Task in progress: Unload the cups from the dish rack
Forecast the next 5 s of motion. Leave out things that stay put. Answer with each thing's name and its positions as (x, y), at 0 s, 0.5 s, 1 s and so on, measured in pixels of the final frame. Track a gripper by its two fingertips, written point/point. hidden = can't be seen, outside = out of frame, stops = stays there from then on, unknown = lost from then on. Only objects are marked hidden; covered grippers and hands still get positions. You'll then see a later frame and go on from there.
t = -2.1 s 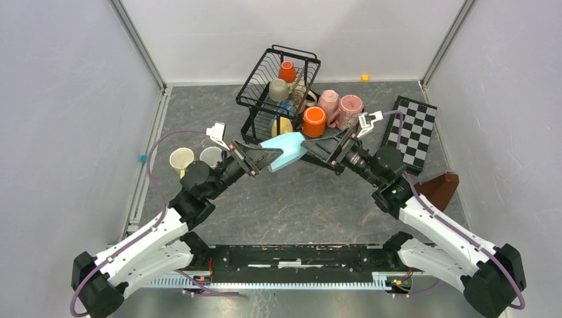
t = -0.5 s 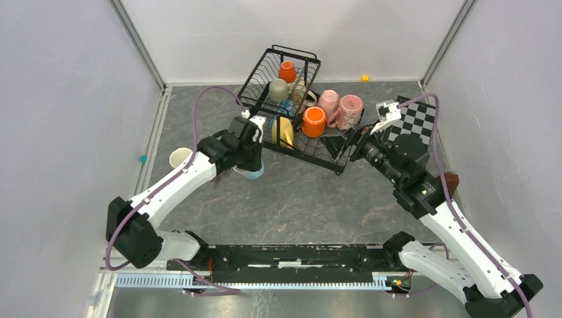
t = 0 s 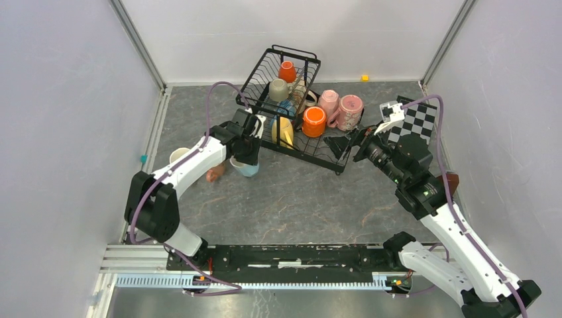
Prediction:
robot's left gripper: (254, 162)/(256, 163) (252, 162)/(254, 163) (249, 163)/(253, 165) (246, 160)/(257, 163) (245, 159)/(256, 163) (238, 152)/(261, 159) (236, 151)/(259, 159) (237, 154)/(258, 163) (237, 158)/(258, 166) stops
robot's right gripper: (325, 137)/(345, 131) (327, 136)/(347, 131) (326, 137)/(346, 132) (325, 138)/(345, 133) (322, 139)/(342, 135) (320, 139)/(342, 138) (318, 124)/(342, 122) (335, 106)/(360, 105) (342, 89)/(366, 86) (337, 99)/(357, 96) (337, 109)/(357, 106)

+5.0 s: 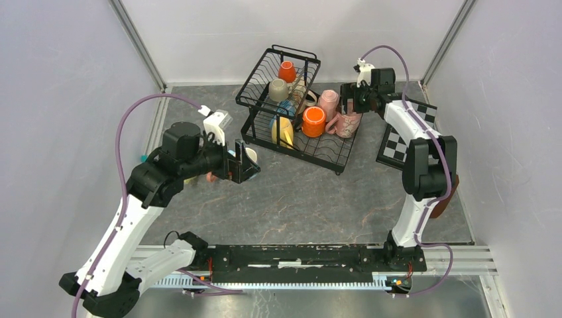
pink patterned mug: (345, 122) (344, 126) (344, 127) (344, 127) (344, 127) (343, 128) (342, 128) (342, 127) (341, 127) (338, 130) (337, 131)
robot's right gripper: (337, 109)/(357, 106) (336, 114)/(357, 110) (336, 114)/(359, 109) (335, 114)/(357, 109) (336, 111)/(358, 109) (339, 118)/(361, 115) (338, 122)/(358, 110) (340, 123)/(357, 109) (339, 127)/(358, 117) (337, 131)/(358, 121) (335, 127)/(353, 113)

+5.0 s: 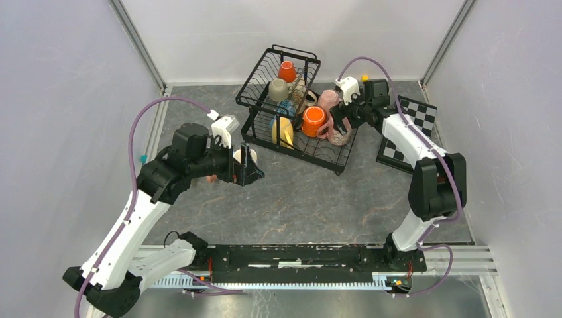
pink patterned mug: (337, 131) (336, 129) (337, 138) (332, 142) (329, 140) (329, 139) (329, 140) (336, 137) (336, 137) (335, 135) (334, 133)
robot's left gripper: (243, 167)/(263, 174) (243, 168)/(263, 175) (244, 168)/(264, 175) (246, 168)/(265, 175) (246, 168)/(265, 176) (246, 168)/(266, 175) (261, 175)/(279, 183) (266, 174)/(284, 183) (265, 175)/(284, 183) (264, 174)/(283, 183) (260, 175)/(279, 184)
robot's right gripper: (335, 126)/(352, 112) (332, 123)/(348, 108) (334, 133)/(352, 122) (328, 142)/(349, 131) (325, 136)/(343, 123) (324, 133)/(342, 120) (326, 136)/(343, 121) (332, 127)/(350, 113) (333, 127)/(354, 117) (332, 149)/(341, 149) (343, 146)/(345, 147)

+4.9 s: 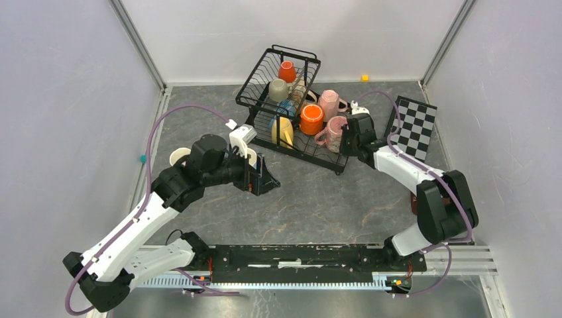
pink patterned mug: (335, 134) (332, 123) (331, 122) (329, 127) hidden hidden (338, 116) hidden hidden (340, 119) (344, 122)
robot's right gripper: (341, 147)/(343, 147) (346, 127)/(348, 128) (342, 131)/(350, 132) (317, 132)/(335, 136) (314, 124)/(331, 132) (322, 131)/(337, 137) (333, 134)/(343, 137) (334, 136)/(338, 136) (336, 135)/(340, 135) (339, 131)/(343, 130) (345, 141)/(349, 141)

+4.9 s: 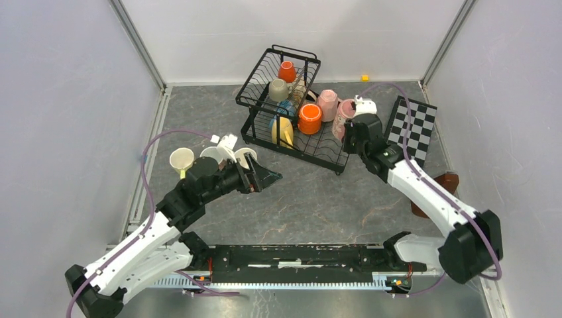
pink patterned mug: (345, 119) (336, 143) (315, 152) (306, 154) (300, 155) (295, 155) (292, 156) (292, 156) (288, 159) (271, 174) (250, 192)
robot's left gripper: (266, 176)/(281, 174) (275, 179)/(285, 173) (279, 173)/(286, 164) (282, 165)/(285, 154) (287, 159)/(283, 150) (285, 155)/(279, 149) (285, 154)/(283, 151) (285, 152)/(284, 151) (283, 154)/(283, 154) (271, 172)/(272, 171) (254, 190)/(256, 189)
robot's right gripper: (344, 139)/(349, 138) (334, 163)/(338, 162) (313, 170)/(316, 170) (303, 173)/(305, 173) (298, 177)/(300, 177) (292, 175)/(293, 175) (288, 177)/(289, 177) (287, 179)/(290, 177) (296, 178)/(309, 171) (311, 161)/(334, 155) (327, 153)/(350, 150)

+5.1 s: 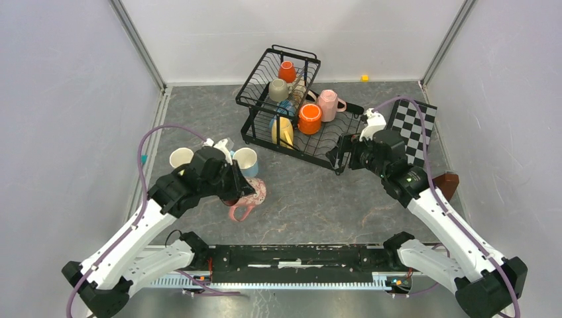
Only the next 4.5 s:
pink patterned mug: (247, 195) (230, 197) (226, 195) stops
robot's left gripper: (252, 191)/(254, 190) (239, 193)/(241, 192) (235, 191)/(237, 191) (236, 189)/(238, 188) (235, 189)/(238, 189) (234, 187)/(241, 186) (224, 178)/(248, 174) (232, 173)/(255, 171) (237, 167)/(258, 167) (234, 167)/(254, 169)
robot's right gripper: (326, 154)/(349, 150) (324, 160)/(346, 154) (322, 163)/(344, 156) (322, 164)/(343, 157) (322, 165)/(342, 158) (322, 165)/(342, 158) (322, 164)/(343, 158) (321, 158)/(343, 154) (302, 141)/(321, 136) (290, 133)/(306, 128)

